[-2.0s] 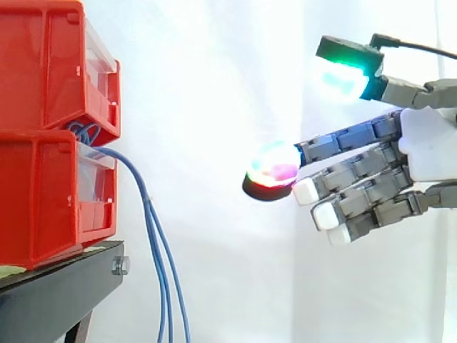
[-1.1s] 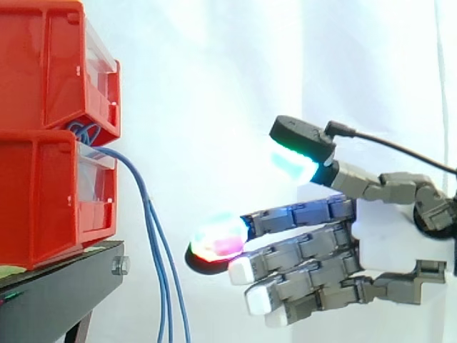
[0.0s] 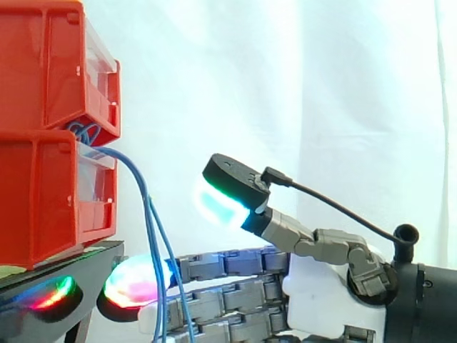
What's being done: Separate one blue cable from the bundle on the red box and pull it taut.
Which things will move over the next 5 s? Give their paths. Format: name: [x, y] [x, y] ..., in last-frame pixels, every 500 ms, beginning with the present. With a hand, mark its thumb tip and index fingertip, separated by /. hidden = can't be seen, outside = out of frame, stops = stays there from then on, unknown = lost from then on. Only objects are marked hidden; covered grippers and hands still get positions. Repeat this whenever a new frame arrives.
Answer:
blue cable: [152, 220] [152, 220] [167, 214] [191, 191] [214, 168] [218, 147] [219, 141] [228, 144] [228, 143] [234, 146] [239, 149]
blue cable with tape tag: [159, 224] [158, 224] [172, 222] [195, 204] [218, 187] [230, 167] [233, 163] [245, 165] [226, 154] [236, 163] [241, 165]
blue cable: [150, 227] [149, 227] [168, 223] [195, 208] [221, 193] [233, 169] [237, 168] [246, 170] [238, 163] [246, 166] [250, 169]
five-fingered robot hand: [202, 199]/[118, 274] [191, 189]/[116, 268] [190, 153]/[132, 220] [201, 134]/[147, 194] [212, 116]/[163, 167] [213, 120]/[175, 134] [216, 116]/[181, 135] [214, 113]/[190, 134] [218, 110]/[196, 125] [226, 119]/[200, 134] [221, 116]/[206, 137]

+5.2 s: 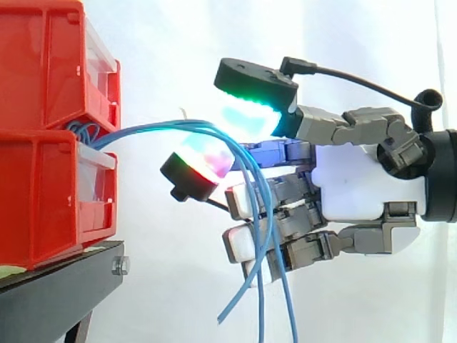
blue cable: [241, 150] [237, 151] [237, 148] [236, 155] [238, 163] [241, 157] [240, 163] [241, 165] [244, 164] [243, 163] [239, 161]
blue cable with tape tag: [243, 166] [238, 168] [241, 169] [237, 169] [233, 169] [239, 175] [235, 176] [233, 172] [238, 170] stops
blue cable: [252, 169] [249, 174] [250, 172] [245, 173] [245, 176] [246, 180] [242, 183] [238, 183] [250, 184] [250, 186] [238, 188]
five-fingered robot hand: [219, 114]/[208, 139] [220, 113]/[203, 142] [226, 97]/[203, 141] [226, 131]/[207, 142] [234, 142]/[204, 141] [228, 122]/[207, 149] [225, 137]/[207, 153] [229, 135]/[210, 151] [231, 131]/[210, 148] [232, 133]/[209, 147] [233, 135]/[208, 146]

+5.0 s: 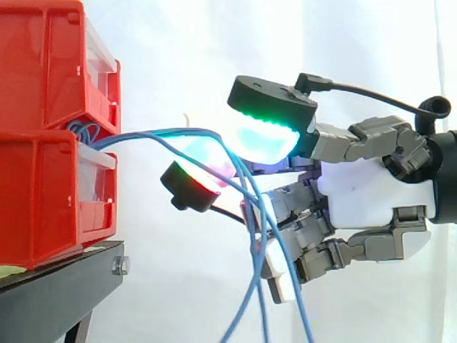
blue cable: [239, 161] [223, 144] [224, 131] [244, 125] [230, 131] [195, 148] [197, 159] [210, 172] [216, 184] [222, 177] [219, 144]
blue cable with tape tag: [239, 169] [238, 169] [252, 157] [273, 148] [234, 166] [166, 197] [159, 202] [164, 203] [165, 211] [164, 223] [166, 222]
blue cable: [238, 188] [224, 198] [177, 209] [125, 216] [135, 219] [129, 220] [129, 221] [131, 222] stops
five-fingered robot hand: [233, 135]/[208, 146] [233, 134]/[205, 141] [248, 128]/[219, 141] [275, 116]/[246, 136] [258, 129]/[236, 142] [214, 150]/[188, 162] [205, 134]/[181, 164] [209, 126]/[186, 167] [215, 142]/[198, 183] [225, 146]/[216, 187] [226, 128]/[219, 155]

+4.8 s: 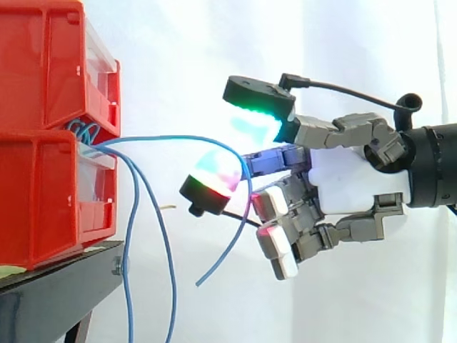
blue cable: [218, 144] [220, 143] [221, 143] [221, 143] [218, 142] [215, 141] [216, 134] [221, 138] [224, 147] [228, 156] [229, 159]
five-fingered robot hand: [229, 123]/[218, 156] [225, 134]/[219, 153] [229, 139]/[217, 154] [222, 134]/[222, 154] [225, 133]/[222, 152] [227, 133]/[222, 152] [228, 126]/[221, 142] [231, 129]/[226, 146] [237, 137]/[233, 157] [242, 144]/[241, 167] [245, 147]/[243, 169]

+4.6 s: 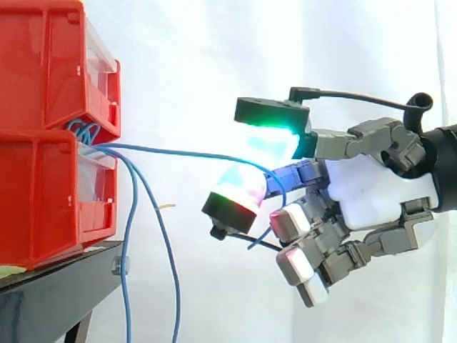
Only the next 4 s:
blue cable: [228, 158] [229, 159] [230, 160] [229, 154] [224, 190] [221, 196] [218, 193] [225, 240] [224, 229]
blue cable with tape tag: [162, 223] [162, 223] [161, 223] [162, 223] [162, 222] [162, 222] [163, 223] [156, 227] [147, 229]
blue cable: [129, 224] [129, 224] [129, 224] [129, 224] [135, 218] [145, 214] [157, 210] [190, 213] [195, 211]
five-fingered robot hand: [243, 146]/[242, 169] [245, 147]/[243, 169] [247, 149]/[245, 170] [247, 144]/[242, 163] [261, 192]/[252, 209] [266, 207]/[253, 223] [267, 210]/[252, 225] [296, 281]/[279, 293] [295, 272]/[278, 283]

